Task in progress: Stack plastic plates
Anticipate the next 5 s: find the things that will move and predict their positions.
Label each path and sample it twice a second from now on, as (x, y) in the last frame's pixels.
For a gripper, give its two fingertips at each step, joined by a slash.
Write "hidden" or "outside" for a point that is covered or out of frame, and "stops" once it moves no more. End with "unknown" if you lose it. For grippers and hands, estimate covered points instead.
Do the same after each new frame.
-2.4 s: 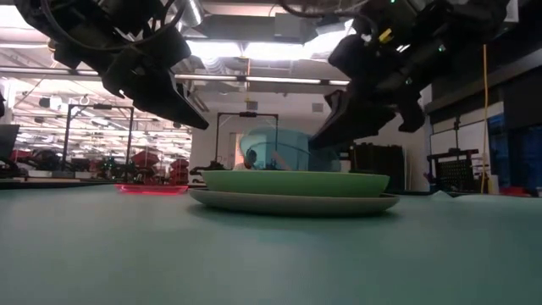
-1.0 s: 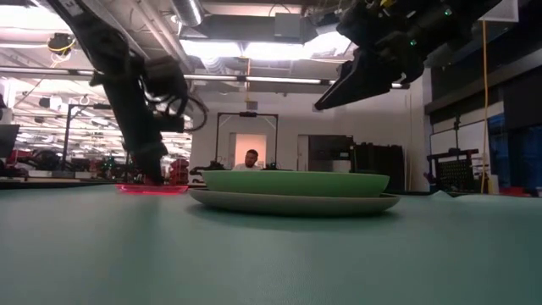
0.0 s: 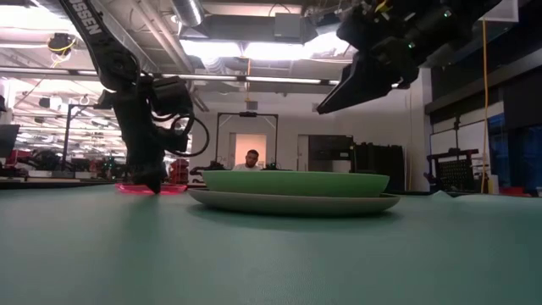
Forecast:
translucent pink plate: (152, 189) (183, 168) (219, 136) (255, 108) (268, 137) (272, 165) hidden hidden hidden hidden hidden
robot's left gripper: (155, 192)/(155, 192) (173, 167)/(173, 167) (205, 128)/(205, 128) (227, 80)/(227, 80) (237, 126)/(237, 126) (240, 130)/(234, 132) (223, 106)/(217, 107) (215, 125)/(216, 125) (212, 148)/(218, 147) (220, 164)/(228, 164) (224, 183)/(232, 179)
robot's right gripper: (323, 104)/(318, 106) (340, 129)/(336, 128) (358, 149)/(354, 148) (370, 113)/(367, 114) (394, 99)/(392, 107) (389, 101)/(389, 109) (388, 102)/(388, 109) (386, 103)/(387, 108) (385, 103)/(387, 108) (385, 104)/(387, 107) (380, 97)/(383, 102)

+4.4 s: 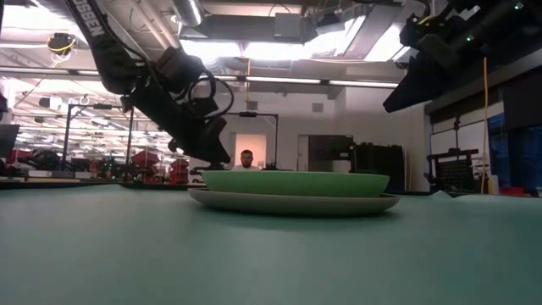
translucent light green plate: hidden hidden hidden hidden hidden hidden hidden hidden (244, 165) (257, 133) (274, 145)
robot's left gripper: (220, 160)/(228, 160) (225, 180)/(233, 176) (230, 182)/(239, 178) (231, 186)/(240, 183) (207, 187)/(216, 186) (212, 189)/(220, 186) (214, 196)/(220, 194) (218, 192)/(218, 192) (225, 158)/(225, 158) (233, 123)/(233, 123) (255, 127)/(255, 127)

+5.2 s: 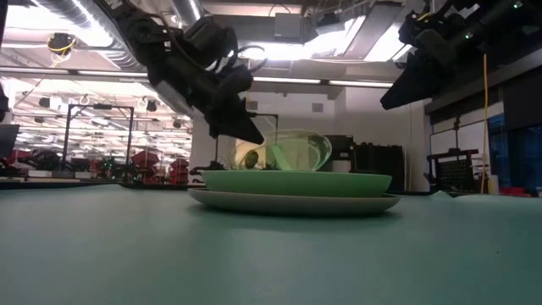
translucent light green plate: (281, 154) (278, 168) hidden hidden hidden hidden hidden hidden hidden hidden hidden
robot's left gripper: (261, 139)/(261, 139) (262, 144)/(263, 144) (259, 133)/(262, 128) (250, 76)/(251, 71) (243, 75)/(243, 70) (193, 59)/(191, 53) (160, 62)/(160, 61) (147, 58)/(147, 58) (144, 68)/(144, 68) (145, 71)/(145, 71) (145, 79)/(145, 79)
robot's right gripper: (382, 100)/(384, 104) (381, 98)/(383, 103) (381, 98)/(383, 103) (371, 83)/(372, 87) (372, 76)/(373, 82) (397, 61)/(396, 61) (400, 81)/(400, 81) (405, 80)/(405, 81) (406, 104)/(406, 105) (417, 84)/(416, 84) (416, 91)/(416, 92)

